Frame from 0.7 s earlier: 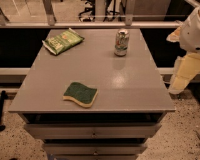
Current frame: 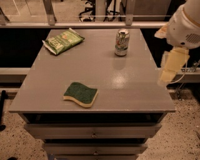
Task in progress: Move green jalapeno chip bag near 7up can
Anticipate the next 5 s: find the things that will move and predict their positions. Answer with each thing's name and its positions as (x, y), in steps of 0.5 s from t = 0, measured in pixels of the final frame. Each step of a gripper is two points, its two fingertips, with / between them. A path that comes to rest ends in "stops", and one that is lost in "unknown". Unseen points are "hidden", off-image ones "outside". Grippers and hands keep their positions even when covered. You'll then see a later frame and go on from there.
robot gripper with yellow fingers: (162, 84)/(156, 35) (142, 74)/(137, 29) (122, 65)/(118, 24) (113, 61)/(108, 20) (95, 50)/(90, 12) (78, 47)/(76, 12) (66, 49)/(68, 17) (59, 53)/(64, 23) (54, 55)/(62, 27) (52, 55)/(60, 30) (52, 52)/(58, 35)

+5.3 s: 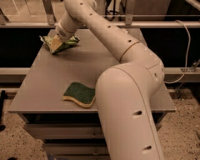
green jalapeno chip bag: (60, 42) (59, 38) (60, 32) (69, 28) (90, 27) (114, 27) (134, 23) (140, 23) (141, 32) (133, 36) (113, 34)
7up can: (122, 42) (122, 42) (122, 42) (122, 42) (122, 42) (127, 43) (143, 43) (149, 46) hidden hidden hidden
robot gripper with yellow fingers: (52, 50)/(56, 41) (55, 43)/(57, 37) (56, 35)/(58, 31) (66, 31)/(67, 27) (87, 31)/(88, 26) (109, 31)/(110, 26) (129, 27)/(130, 22) (134, 27)/(135, 22) (137, 37)/(138, 31) (130, 40)/(131, 35) (112, 38)/(113, 32)

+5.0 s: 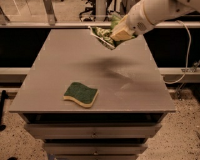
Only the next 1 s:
green jalapeno chip bag: (113, 34) (101, 39) (100, 58)
robot gripper with yellow fingers: (112, 38)/(113, 32) (100, 40)/(102, 26) (101, 51)/(107, 13)

